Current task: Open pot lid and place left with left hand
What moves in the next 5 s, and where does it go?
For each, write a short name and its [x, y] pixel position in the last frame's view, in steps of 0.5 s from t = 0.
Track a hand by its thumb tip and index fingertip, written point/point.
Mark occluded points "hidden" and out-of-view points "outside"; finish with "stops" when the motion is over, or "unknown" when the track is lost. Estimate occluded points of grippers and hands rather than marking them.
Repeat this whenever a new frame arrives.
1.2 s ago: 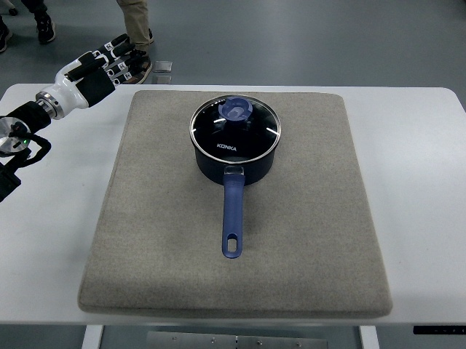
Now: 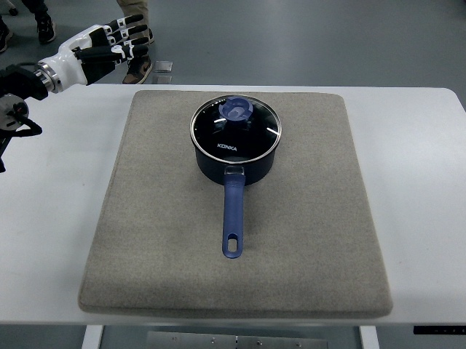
glass pot lid with blue knob: [235, 128] [235, 128] [235, 128] [235, 128] [235, 128] [235, 128] [235, 124] [236, 121] [236, 114] [178, 84] [140, 105]
white and black robot hand: [147, 49]/[142, 17] [177, 92]/[192, 43] [193, 116]/[229, 65] [203, 126]/[248, 82] [211, 133]/[258, 96] [213, 135]/[261, 97] [217, 128]/[258, 96] [221, 121]/[256, 94] [223, 110]/[253, 90] [166, 80]/[192, 60] [129, 102]/[150, 82]

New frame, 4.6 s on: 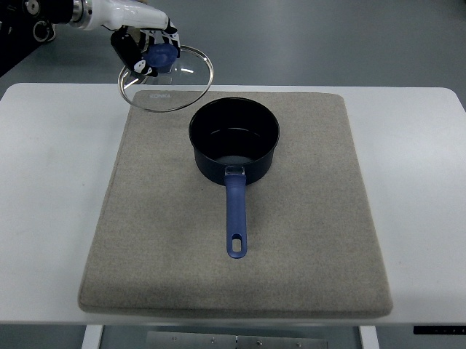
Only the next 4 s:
glass pot lid with blue knob: [165, 78] [134, 111] [142, 123] [150, 136] stops
white and black robot hand: [154, 74]/[178, 54] [124, 109]/[144, 88] [131, 122]/[157, 93] [138, 135]/[169, 98] [143, 108]/[161, 69] [148, 73]/[148, 34] [128, 52]/[133, 14] [94, 50]/[115, 15] [84, 51]/[106, 20]

